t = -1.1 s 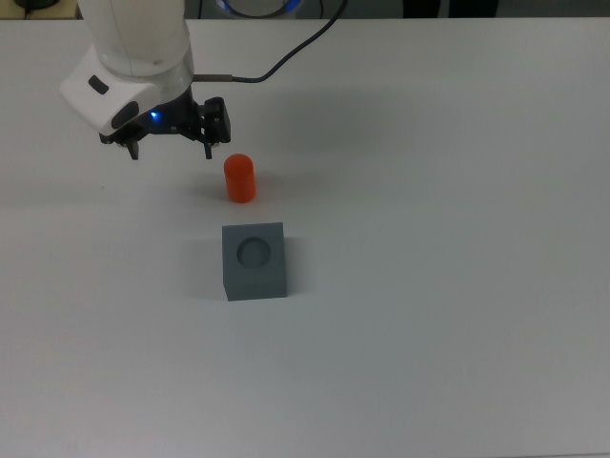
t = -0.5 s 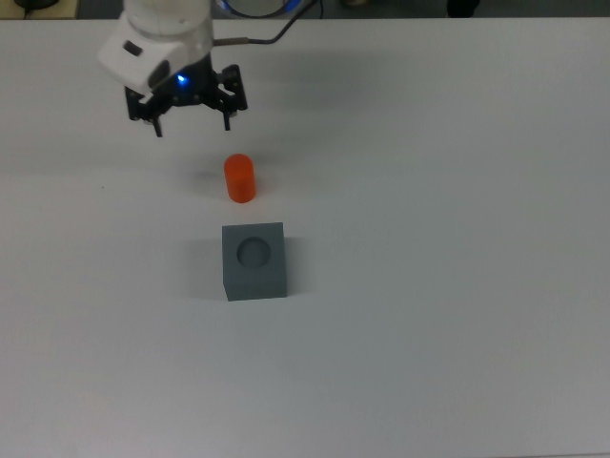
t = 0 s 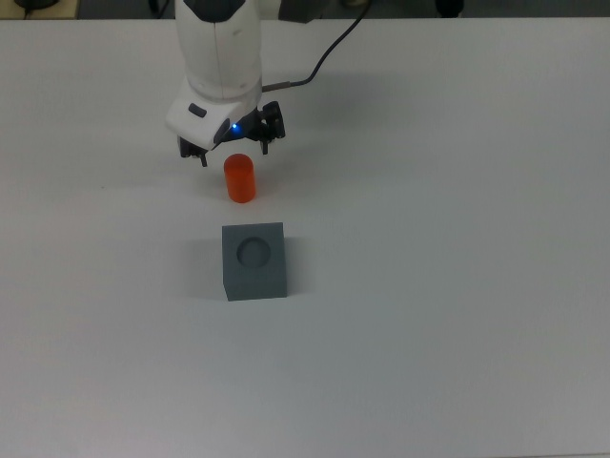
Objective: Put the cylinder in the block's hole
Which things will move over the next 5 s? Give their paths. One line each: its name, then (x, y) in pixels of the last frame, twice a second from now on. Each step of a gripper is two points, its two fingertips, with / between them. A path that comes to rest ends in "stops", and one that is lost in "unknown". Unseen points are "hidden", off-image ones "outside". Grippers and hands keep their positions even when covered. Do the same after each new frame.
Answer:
orange cylinder: (240, 178) (235, 180) (240, 188) (240, 189) (240, 191) (238, 196) (248, 191) (252, 205) (252, 236) (252, 238) (253, 241)
gripper: (208, 161)/(263, 150) (212, 167)/(248, 160) (230, 169)/(242, 166) (216, 172)/(255, 163) (213, 179)/(257, 168) (222, 188)/(251, 181) (229, 181)/(261, 173) (230, 190)/(265, 182) (231, 223)/(265, 216) (231, 225)/(265, 218) (219, 225)/(266, 215)

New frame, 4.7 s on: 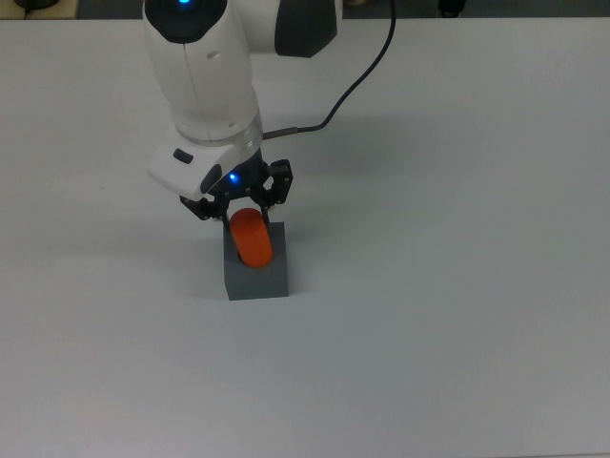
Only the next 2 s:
gripper: (231, 225)/(264, 218) (212, 222)/(270, 210) (173, 163)/(237, 153) (156, 159)/(221, 151) (154, 159)/(218, 153)

